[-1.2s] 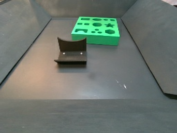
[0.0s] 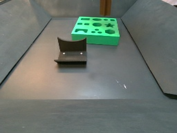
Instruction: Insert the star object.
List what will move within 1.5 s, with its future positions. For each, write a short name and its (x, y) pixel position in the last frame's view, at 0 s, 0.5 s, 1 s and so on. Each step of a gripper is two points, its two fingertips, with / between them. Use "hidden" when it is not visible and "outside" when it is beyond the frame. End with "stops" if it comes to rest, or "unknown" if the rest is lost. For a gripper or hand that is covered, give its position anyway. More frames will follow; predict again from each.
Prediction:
brown star-shaped peg: (106, 4) (110, 15) (110, 16) (111, 22)
robot gripper: outside (107, 10)/(115, 12) (107, 11)/(115, 12) (109, 17)/(117, 19)

